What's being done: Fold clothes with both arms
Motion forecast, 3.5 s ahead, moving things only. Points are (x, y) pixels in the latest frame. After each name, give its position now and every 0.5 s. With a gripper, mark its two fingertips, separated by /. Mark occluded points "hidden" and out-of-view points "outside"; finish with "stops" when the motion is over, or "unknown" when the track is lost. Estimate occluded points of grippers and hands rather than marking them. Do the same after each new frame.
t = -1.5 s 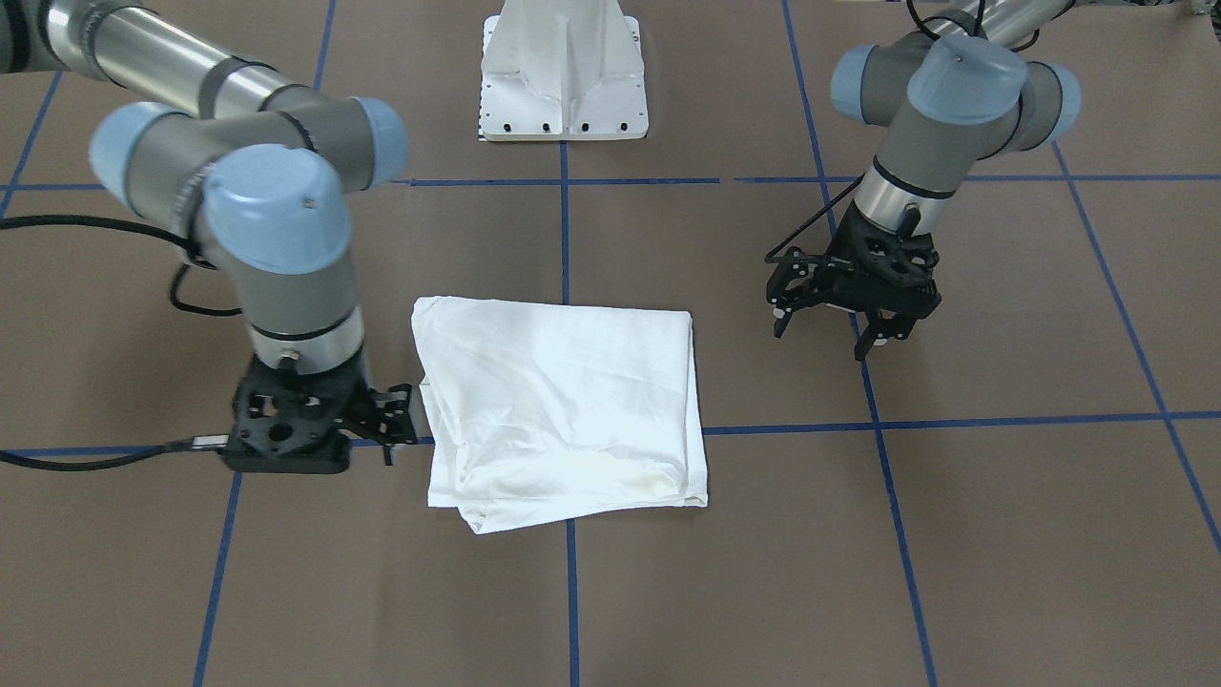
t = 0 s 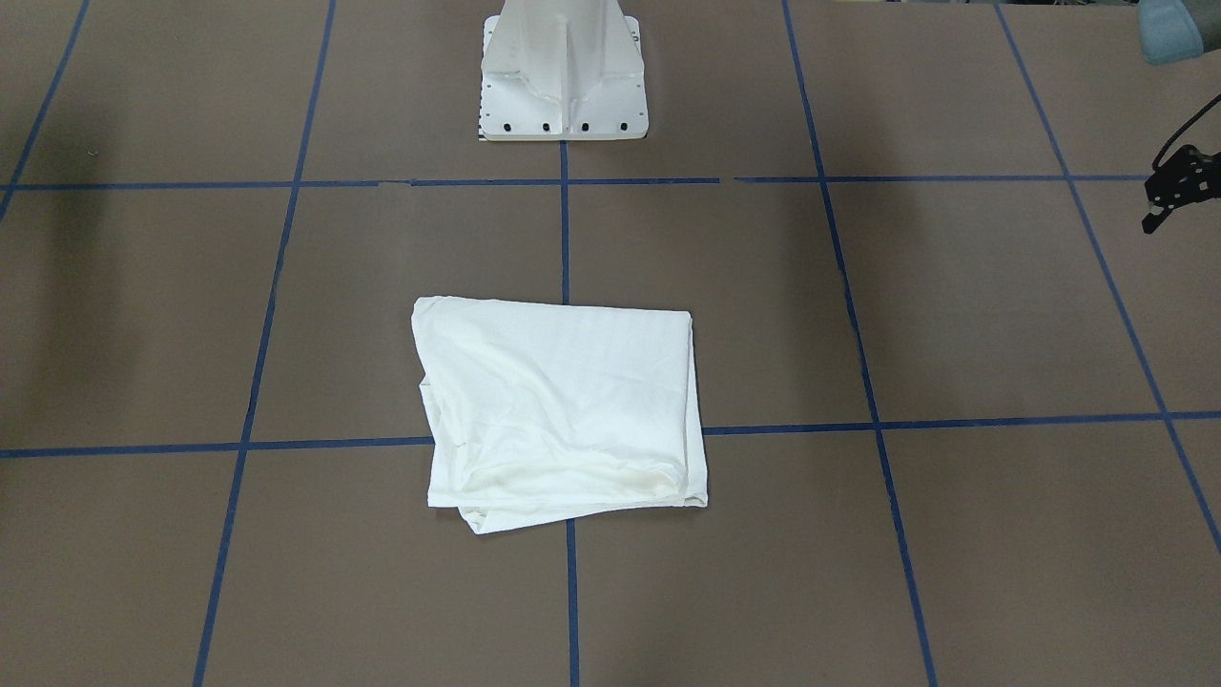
robot's left gripper: outside/(1149, 230) outside/(1172, 197) outside/(1178, 192) outside/(1201, 185) stops

